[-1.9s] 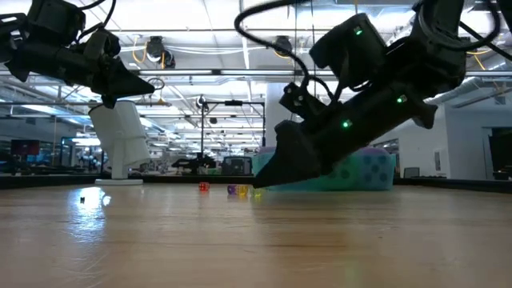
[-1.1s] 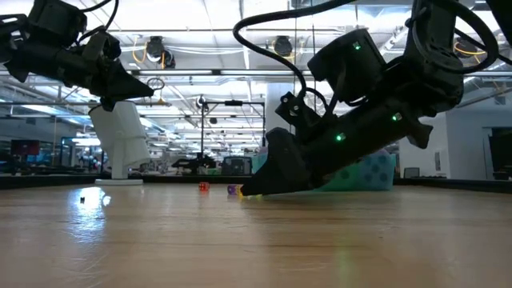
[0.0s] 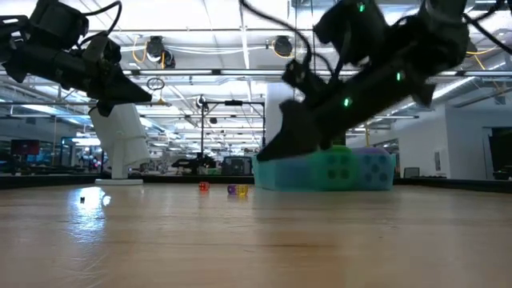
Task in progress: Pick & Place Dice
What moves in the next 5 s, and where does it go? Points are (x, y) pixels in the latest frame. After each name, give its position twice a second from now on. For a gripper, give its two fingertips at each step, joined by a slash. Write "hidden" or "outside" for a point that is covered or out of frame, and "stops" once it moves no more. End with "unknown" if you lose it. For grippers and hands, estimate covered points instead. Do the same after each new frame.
robot's left gripper: (153, 96)/(153, 95) (153, 96)/(153, 95) (153, 96)/(153, 95) (153, 95)/(153, 94) (154, 91)/(154, 90) (195, 51)/(195, 51) (248, 54)/(248, 54) (283, 79)/(283, 78) (297, 113)/(297, 113) (304, 134)/(305, 133) (271, 93)/(271, 93)
robot's right gripper: (254, 158)/(257, 157) (285, 109)/(287, 109) (294, 138)/(296, 137) (297, 147)/(306, 143) (297, 146)/(305, 137) (292, 137)/(300, 129) (292, 140)/(299, 131) (296, 146)/(302, 135) (295, 145)/(300, 133) (289, 140)/(294, 128) (291, 131)/(297, 123)

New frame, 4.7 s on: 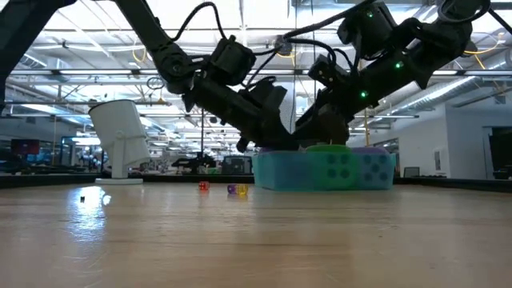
robot's left gripper: (298, 143)/(298, 142) (228, 90)/(228, 90) (192, 117)/(192, 116) (187, 103)/(187, 103) (187, 103)/(187, 103) (187, 104)/(187, 104) (188, 102)/(188, 101) (188, 100)/(188, 100) (176, 87)/(176, 86) (172, 78)/(172, 77) (172, 78)/(172, 77)
robot's right gripper: (288, 137)/(293, 127) (285, 109)/(292, 109) (267, 86)/(271, 91) (233, 137)/(241, 140) (228, 183)/(240, 182) (223, 195)/(235, 192) (225, 199)/(236, 196) (222, 197)/(234, 195) (221, 195)/(233, 196) (243, 202)/(254, 197) (240, 198)/(252, 196)

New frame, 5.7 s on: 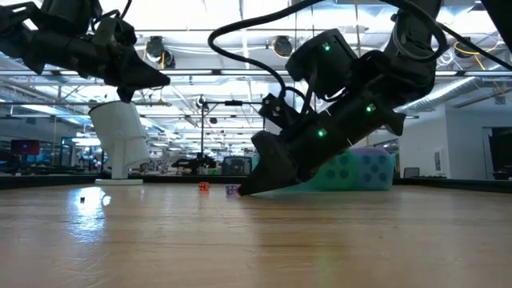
robot's left gripper: (171, 79)/(171, 78) (171, 74)/(171, 73) (171, 74)/(171, 73) (182, 70)/(182, 68) (241, 75)/(241, 74) (291, 115)/(291, 115) (292, 138)/(292, 138) (281, 134)/(281, 134) (204, 82)/(204, 82) (171, 94)/(171, 94) (172, 92)/(173, 92)
robot's right gripper: (242, 196)/(247, 194) (245, 157)/(247, 157) (284, 127)/(286, 127) (287, 144)/(291, 141) (283, 141)/(289, 134) (284, 141)/(290, 134) (287, 145)/(292, 137) (285, 142)/(291, 135) (274, 119)/(281, 119) (248, 134)/(255, 134) (217, 176)/(228, 172)

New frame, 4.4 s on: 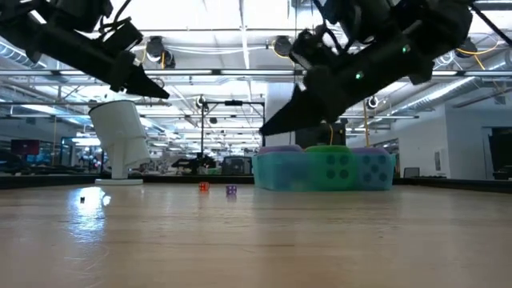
robot's left gripper: (171, 94)/(171, 94) (172, 92)/(173, 92) (172, 93)/(173, 93) (174, 90)/(174, 90) (174, 88)/(175, 88) (178, 79)/(178, 79) (182, 68)/(182, 67) (182, 67)/(182, 66) (182, 67)/(182, 67) (181, 72)/(181, 72) (180, 75)/(180, 75)
robot's right gripper: (257, 131)/(261, 131) (213, 167)/(224, 165) (221, 189)/(231, 186) (222, 188)/(224, 187) (235, 126)/(236, 126) (276, 132)/(278, 131) (264, 119)/(271, 116) (221, 121)/(230, 122) (188, 156)/(200, 158) (197, 173)/(207, 175) (198, 175)/(206, 174)

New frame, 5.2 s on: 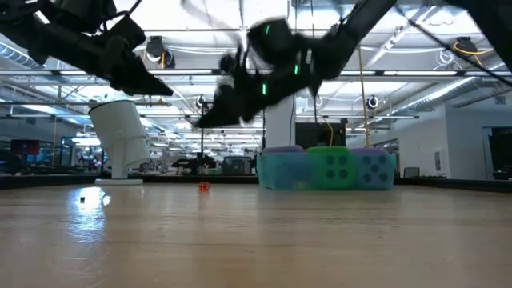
small red die: (204, 186) (204, 186) (204, 186) (204, 186) (204, 186) (202, 186) hidden (363, 182) (334, 185) (303, 188) (295, 188)
robot's left gripper: (175, 90)/(175, 89) (180, 126)/(180, 126) (191, 158)/(190, 158) (207, 186)/(209, 187) (200, 196)/(202, 196) (195, 198)/(194, 199) (200, 196)/(200, 196) (235, 115)/(235, 115) (231, 130)/(231, 129) (282, 164)/(286, 155) (297, 170)/(307, 167)
robot's right gripper: (191, 131)/(199, 132) (269, 18)/(269, 18) (333, 61)/(333, 61) (340, 50)/(340, 50) (340, 51)/(340, 51) (340, 51)/(340, 51) (340, 54)/(340, 54) (340, 62)/(340, 62) (340, 65)/(340, 65) stops

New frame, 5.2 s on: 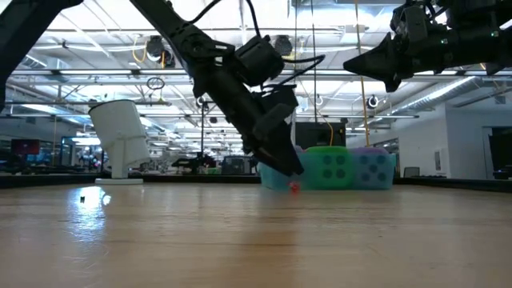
small red die: (294, 187) (291, 188) (289, 189) hidden hidden hidden (292, 134) hidden hidden hidden hidden
robot's left gripper: (292, 171)/(301, 168) (292, 186)/(296, 184) (286, 190)/(288, 190) (290, 187)/(291, 187) (308, 135)/(309, 134) (294, 136)/(297, 135) (294, 133)/(302, 133) (298, 130)/(302, 134) (298, 132)/(298, 133) (299, 131)/(301, 135) (258, 79)/(257, 76)

